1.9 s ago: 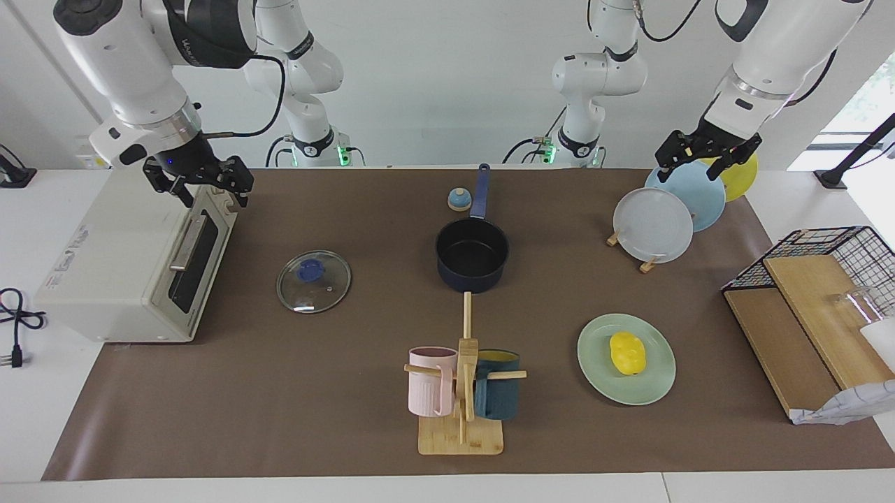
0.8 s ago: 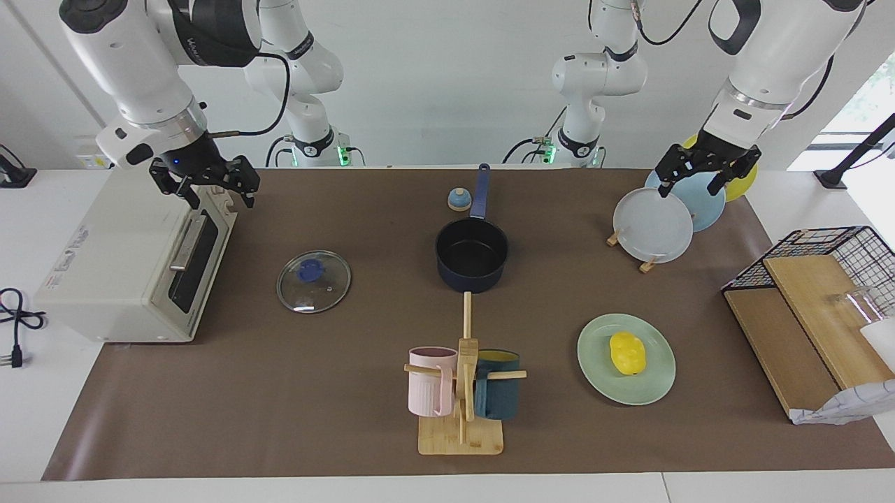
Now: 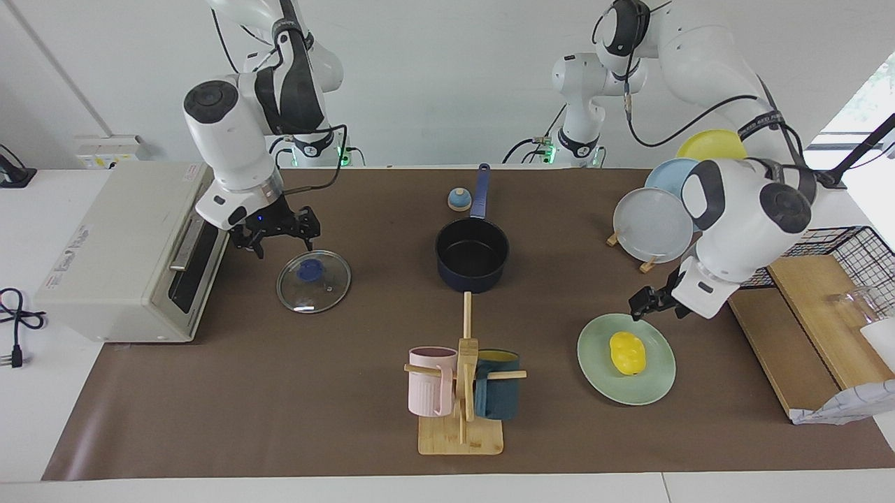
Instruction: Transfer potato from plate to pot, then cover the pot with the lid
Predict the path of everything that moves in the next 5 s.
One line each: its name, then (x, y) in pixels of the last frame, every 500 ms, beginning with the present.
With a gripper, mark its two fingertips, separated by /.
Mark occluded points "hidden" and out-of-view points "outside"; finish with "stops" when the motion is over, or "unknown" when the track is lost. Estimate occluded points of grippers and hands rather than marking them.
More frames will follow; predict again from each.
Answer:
yellow potato: (628, 354) (628, 356) (629, 359) (629, 346) (612, 278) (536, 237) (475, 243) (471, 256) stops
glass lid with blue knob: (313, 281) (313, 281) (313, 281) (313, 281) (313, 281) (313, 280) (315, 277) (320, 275) (322, 277) (322, 276) (374, 246)
robot's left gripper: (631, 328)/(671, 326) (622, 353)/(663, 350) (611, 355)/(651, 354) (616, 355)/(643, 354) (594, 267)/(623, 265) (480, 236)/(506, 235) (462, 247)/(487, 246) (457, 259)/(481, 257) (457, 258)/(480, 257) (462, 254)/(497, 253) (517, 218)/(558, 214)
robot's right gripper: (268, 265)/(311, 257) (292, 280)/(331, 270) (295, 281)/(333, 271) (292, 279)/(330, 270) (295, 279)/(329, 271) (299, 279)/(325, 273) (298, 275)/(324, 268) (306, 273)/(333, 266) (306, 275)/(333, 267) (305, 274)/(333, 266) (361, 240)/(390, 235)

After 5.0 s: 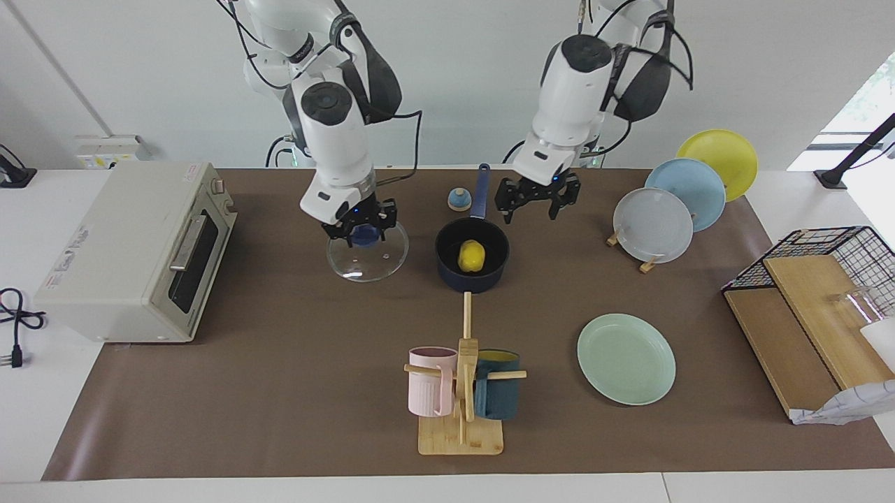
glass lid with blue knob: (368, 249) (440, 217) (472, 225) (474, 234) (473, 238) stops
robot's left gripper: (508, 222)/(549, 218) (639, 187)/(683, 187) (658, 184)/(703, 186) (666, 175)/(713, 175) (664, 183)/(710, 182) stops
robot's right gripper: (353, 244)/(381, 239) (438, 207)/(466, 204) (461, 218)/(488, 215) (464, 229)/(490, 225) (463, 233)/(488, 230) (462, 236)/(488, 233) (463, 239)/(489, 235) (462, 241)/(488, 237) (462, 242)/(488, 238) (457, 242)/(493, 236) (436, 234)/(478, 230)

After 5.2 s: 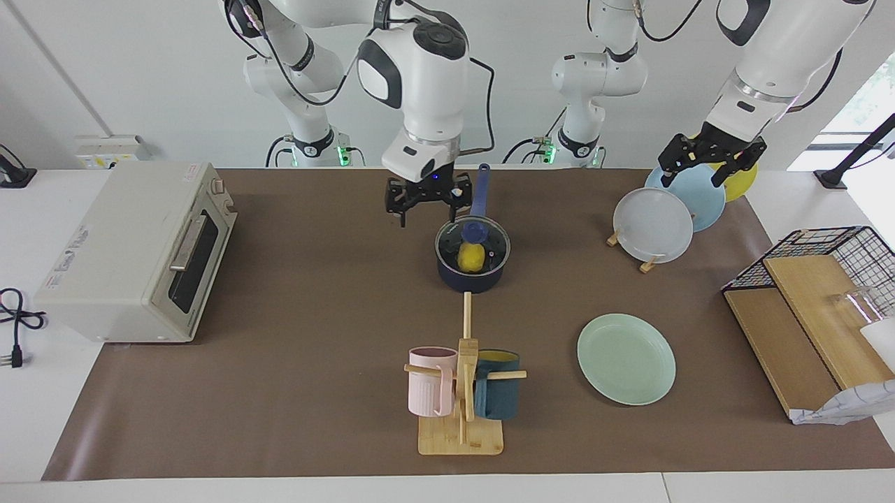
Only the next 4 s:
robot's right gripper: (405, 225)/(450, 222) (265, 216)/(318, 209) (224, 211)/(274, 206) (203, 212)/(254, 207) (190, 211)/(240, 207) (185, 209)/(236, 206) (183, 210)/(234, 207) (188, 210)/(239, 208) (192, 209)/(242, 209)

